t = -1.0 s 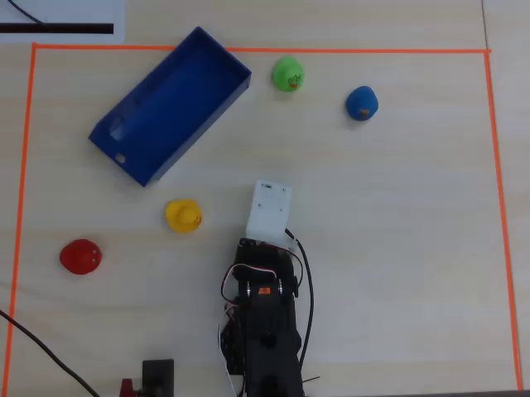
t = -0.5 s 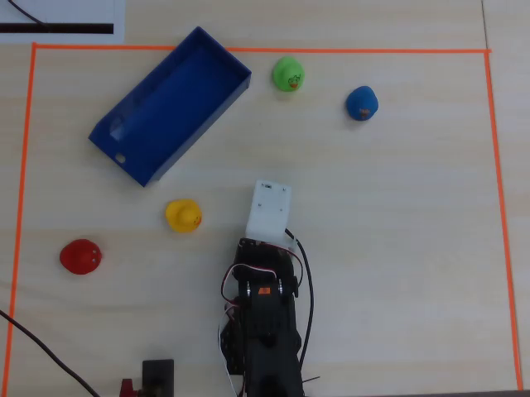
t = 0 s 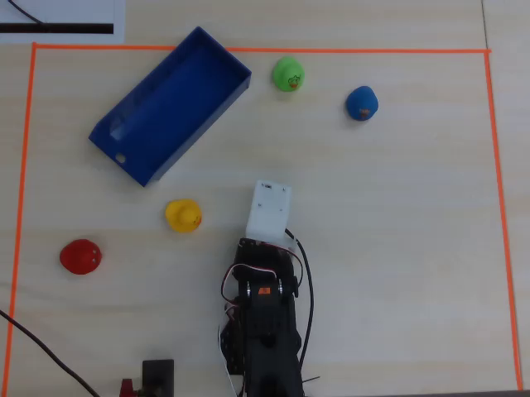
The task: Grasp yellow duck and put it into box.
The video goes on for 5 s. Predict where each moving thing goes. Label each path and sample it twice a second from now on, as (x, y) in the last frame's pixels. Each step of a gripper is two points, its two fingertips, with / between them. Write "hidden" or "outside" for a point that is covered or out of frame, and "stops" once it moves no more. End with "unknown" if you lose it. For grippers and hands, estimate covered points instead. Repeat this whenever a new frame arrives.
yellow rubber duck: (183, 215) (183, 215) (183, 215) (183, 215) (183, 215) (183, 215) (183, 215) (185, 216) (188, 202) (166, 137) (152, 126)
gripper: (259, 243)/(256, 242) (259, 243)/(256, 242) (259, 243)/(256, 242) (259, 243)/(256, 242) (259, 243)/(256, 242) (259, 244)/(258, 244) (222, 214)/(175, 194) (218, 227)/(176, 206) (211, 221)/(206, 217) (169, 132)/(164, 129) (165, 110)/(161, 107)

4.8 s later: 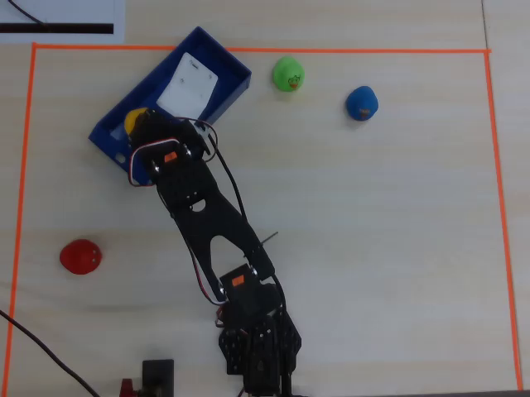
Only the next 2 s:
yellow rubber duck: (142, 124) (167, 130) (157, 136) stops
gripper: (155, 123)/(151, 119) (191, 115)/(154, 90) (232, 167)/(226, 165) (261, 243)/(261, 243) (263, 243)/(263, 243)

